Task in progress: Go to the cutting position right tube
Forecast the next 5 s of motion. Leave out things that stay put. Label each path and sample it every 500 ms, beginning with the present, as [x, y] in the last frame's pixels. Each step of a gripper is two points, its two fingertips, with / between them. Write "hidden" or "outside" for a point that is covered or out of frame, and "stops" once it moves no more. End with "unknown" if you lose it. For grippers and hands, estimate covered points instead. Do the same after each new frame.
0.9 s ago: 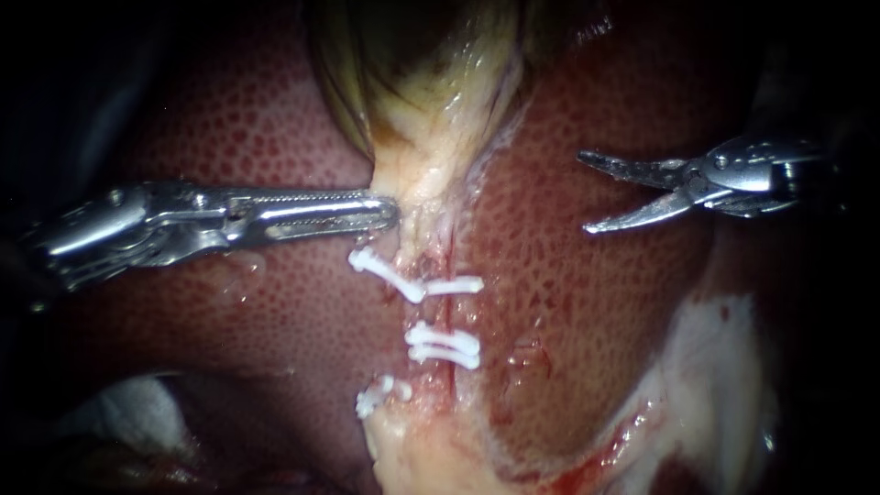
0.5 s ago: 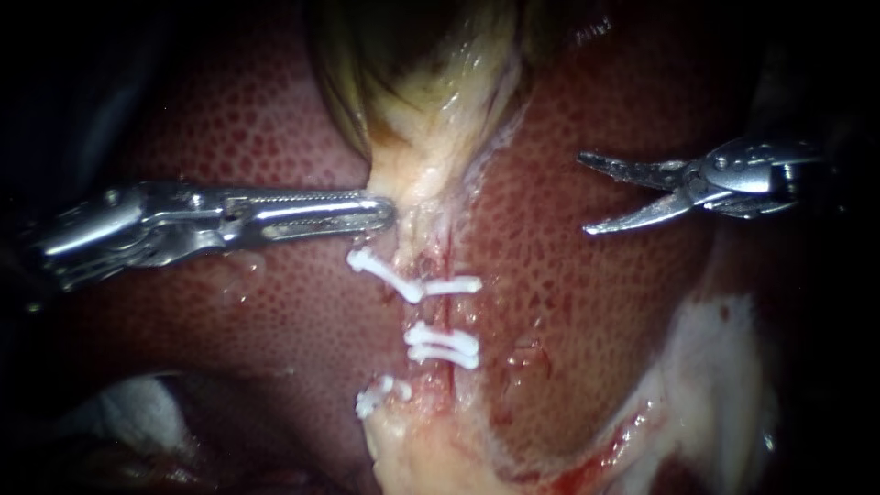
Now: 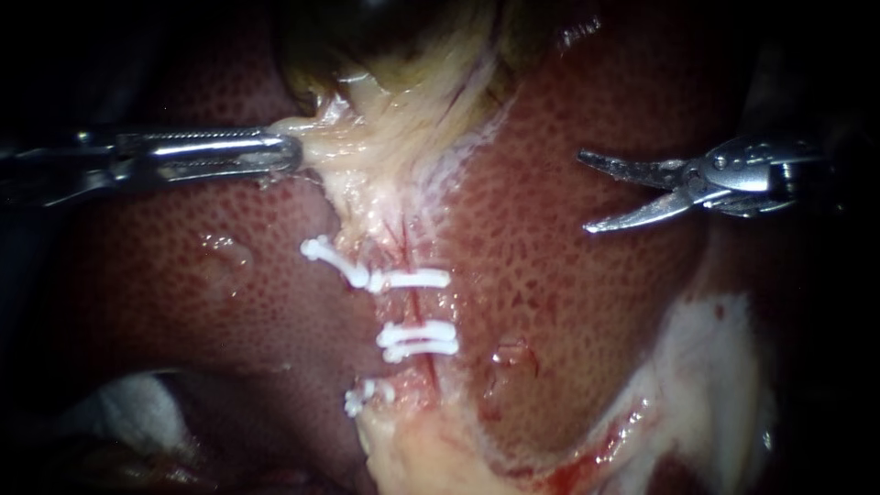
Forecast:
thin red tube with white clips: [417, 311] [417, 311] [417, 311] [415, 311] [404, 315] [396, 317] [401, 317] [415, 313] [415, 311] [410, 313] [404, 316]
right gripper: [577, 154]/[584, 228] [505, 213]/[505, 282] [436, 274]/[428, 337] [419, 298]/[403, 352] [389, 307]/[382, 364] [362, 306]/[360, 364] [372, 309]/[370, 367] [419, 308]/[418, 365] [415, 303]/[416, 359] [395, 304]/[400, 360] [365, 304]/[373, 362]

